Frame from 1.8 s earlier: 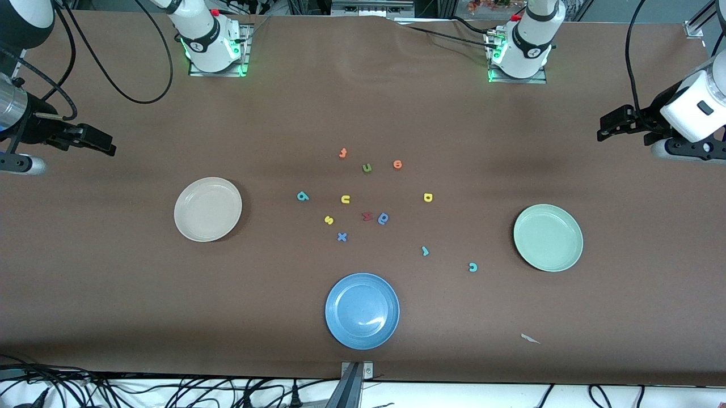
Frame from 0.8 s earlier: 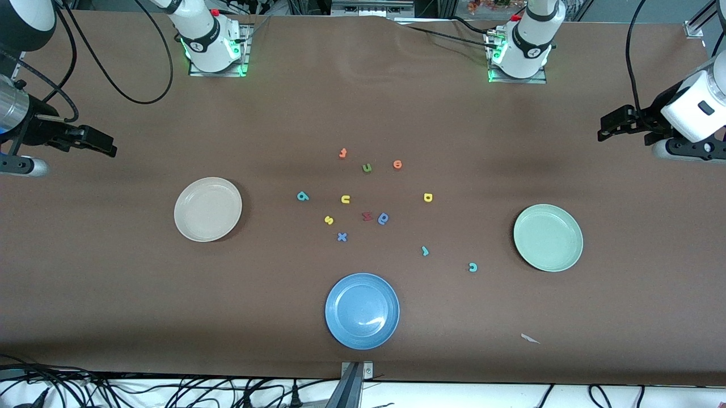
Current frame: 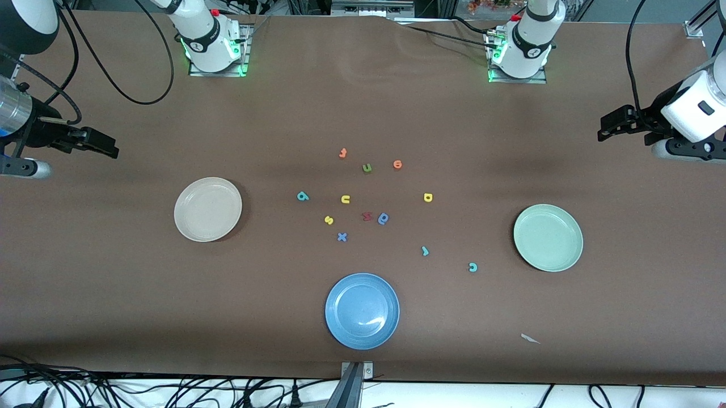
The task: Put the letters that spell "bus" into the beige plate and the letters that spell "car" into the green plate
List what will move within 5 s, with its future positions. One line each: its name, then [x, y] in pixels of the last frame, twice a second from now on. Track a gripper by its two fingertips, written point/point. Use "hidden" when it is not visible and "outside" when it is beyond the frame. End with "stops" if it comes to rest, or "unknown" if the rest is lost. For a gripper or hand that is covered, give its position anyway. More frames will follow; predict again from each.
robot's left gripper: [600, 137]/[643, 141] [600, 137]/[643, 141] [600, 137]/[643, 141] [600, 137]/[643, 141] [600, 137]/[643, 141] [600, 137]/[643, 141] [600, 137]/[643, 141] [598, 136]/[641, 141] [545, 145]/[584, 155] [469, 184]/[501, 197] [432, 198]/[453, 204]
robot's right gripper: [74, 150]/[115, 155] [77, 152]/[119, 157] [79, 153]/[121, 157] [85, 153]/[127, 157] [85, 153]/[127, 157] [84, 152]/[126, 156] [84, 152]/[126, 156] [85, 153]/[126, 157] [95, 157]/[135, 160] [163, 175]/[198, 180] [243, 188]/[273, 196]

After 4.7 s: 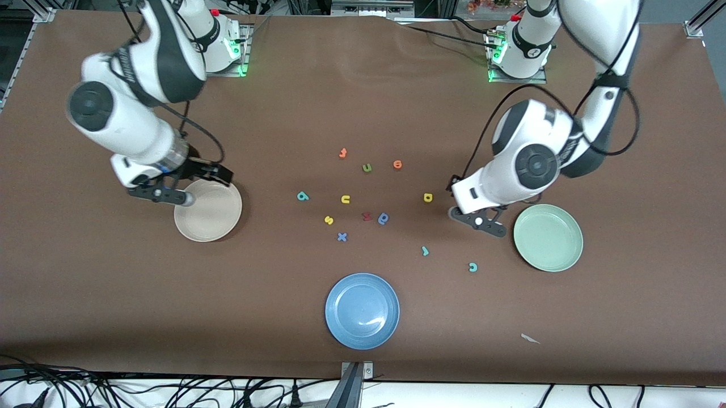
robot's left gripper: [455, 191]/[481, 202] [428, 198]/[448, 204] [410, 180]/[428, 186] [419, 189]/[438, 195] [421, 194]/[430, 197] [422, 196]/[430, 199] [461, 214]/[470, 216] [531, 230]/[539, 233] [534, 227]/[550, 235] [512, 232]/[542, 247] [472, 248]/[501, 260]
robot's right gripper: [190, 178]/[224, 184] [261, 190]/[290, 197] [276, 194]/[304, 200] [284, 194]/[312, 199] [285, 198]/[312, 202] [290, 199]/[308, 202] [294, 197]/[311, 201] [295, 197]/[312, 200] [297, 198]/[310, 200] [298, 198]/[309, 200] [277, 206]/[288, 207]

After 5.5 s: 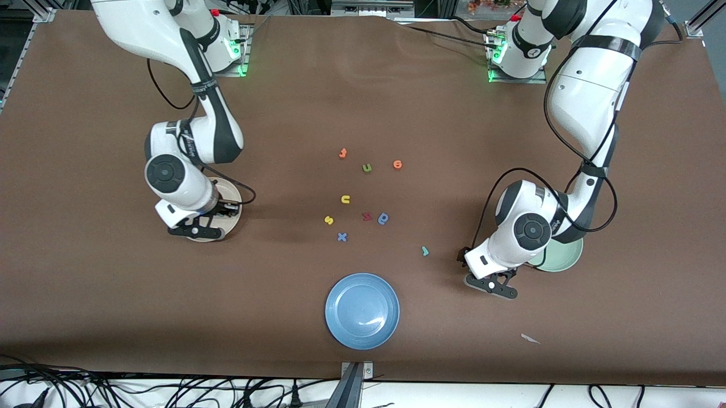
robot's left gripper: [463, 262]/[491, 272] [464, 266]/[481, 272] [472, 271]/[478, 273] [520, 265]/[526, 268] [540, 247]/[551, 253] [500, 241]/[529, 257] [427, 244]/[456, 258] [412, 250]/[433, 262] [415, 248]/[434, 259] [418, 245]/[432, 254] [421, 247]/[428, 251]
robot's right gripper: [216, 213]/[229, 215] [196, 202]/[210, 203] [182, 203]/[212, 205] [211, 210]/[238, 222] [258, 222]/[282, 239] [296, 219]/[319, 237] [306, 214]/[329, 229] [311, 214]/[333, 228] [318, 215]/[333, 224] [322, 216]/[333, 222] [325, 219]/[332, 223]

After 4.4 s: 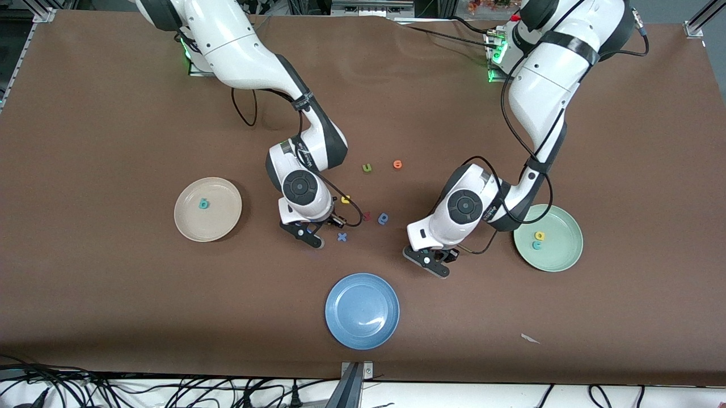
robot's left gripper: [417, 246]/[433, 255] [420, 247]/[428, 252] [423, 248]/[428, 251] [455, 253]/[460, 255] [530, 245]/[536, 248] [530, 227]/[536, 230] [533, 225]/[558, 238] [564, 197]/[602, 212] [597, 140]/[642, 155] [616, 134]/[664, 145] [611, 134]/[657, 144]
robot's right gripper: [321, 215]/[333, 222] [325, 219]/[332, 223] [315, 223]/[323, 226] [252, 220]/[262, 223] [204, 211]/[213, 211] [197, 205]/[215, 205] [216, 202]/[245, 206] [285, 201]/[313, 210] [311, 204]/[338, 213] [323, 198]/[350, 204] [325, 197]/[352, 202]

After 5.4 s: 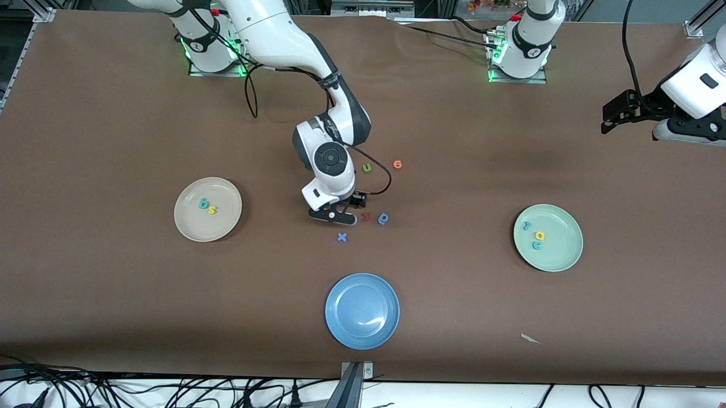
robot's right gripper: [330, 201]/[355, 206] [335, 201]/[356, 205] [337, 202]/[353, 204] [340, 201]/[349, 202] [331, 202]/[339, 203] [257, 210]/[266, 210] [200, 212]/[209, 211] [182, 205]/[211, 202] [185, 202]/[217, 201] [158, 194]/[192, 192] [117, 166]/[156, 166]

